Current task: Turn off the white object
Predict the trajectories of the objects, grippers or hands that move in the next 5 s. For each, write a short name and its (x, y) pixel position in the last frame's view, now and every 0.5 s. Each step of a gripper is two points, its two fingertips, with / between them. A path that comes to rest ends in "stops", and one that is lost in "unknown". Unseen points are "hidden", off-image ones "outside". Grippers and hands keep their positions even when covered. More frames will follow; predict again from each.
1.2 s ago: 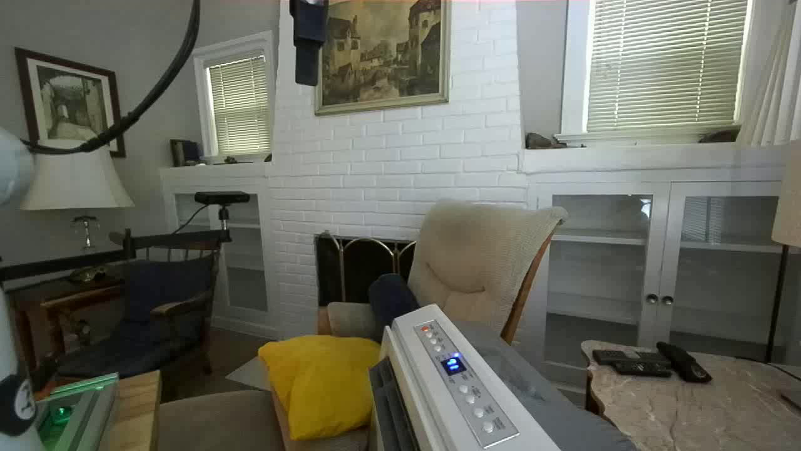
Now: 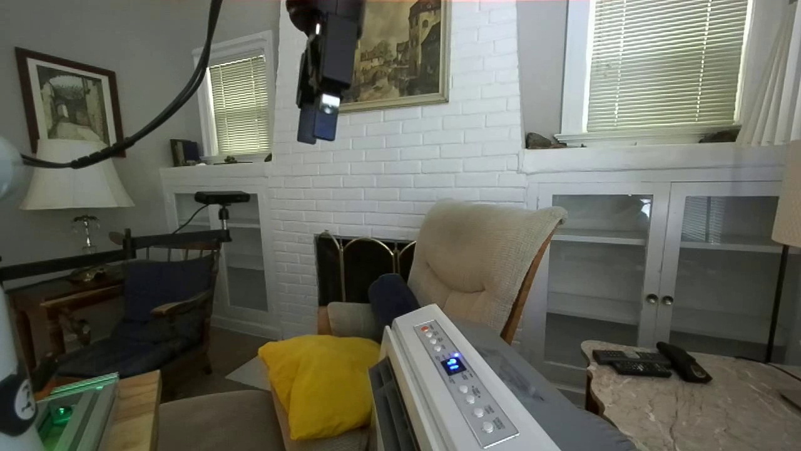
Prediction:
gripper: (323, 137)/(309, 142) (363, 201)/(336, 192) (369, 229)/(338, 220) (379, 249)/(347, 240) (382, 260)/(351, 251) (382, 264)/(351, 254) (385, 278)/(354, 268) (386, 291)/(370, 286) (396, 298)/(396, 298) (416, 308)/(415, 308) (420, 317)/(420, 317)

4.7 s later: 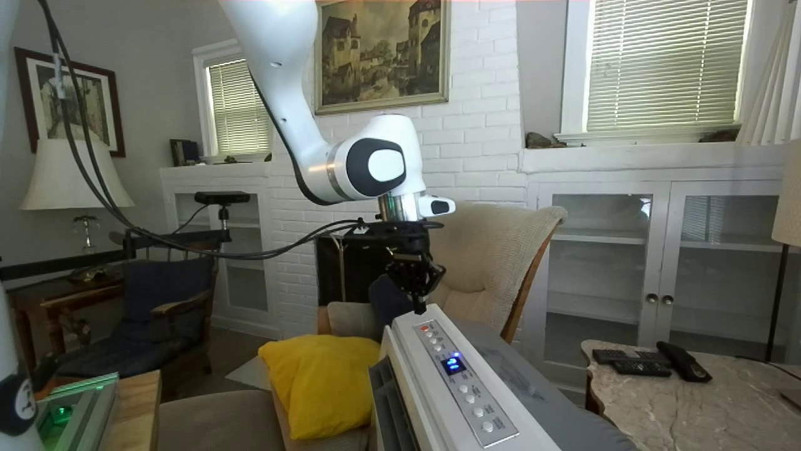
gripper: (420, 312)/(420, 312) (419, 319)/(418, 319) (418, 322)/(418, 322) (418, 323)/(418, 323) (423, 324)/(423, 324) (424, 328)/(424, 328) (424, 329)/(423, 329) (423, 325)/(422, 325) (429, 293)/(416, 291) (432, 269)/(400, 266) (432, 262)/(397, 260)

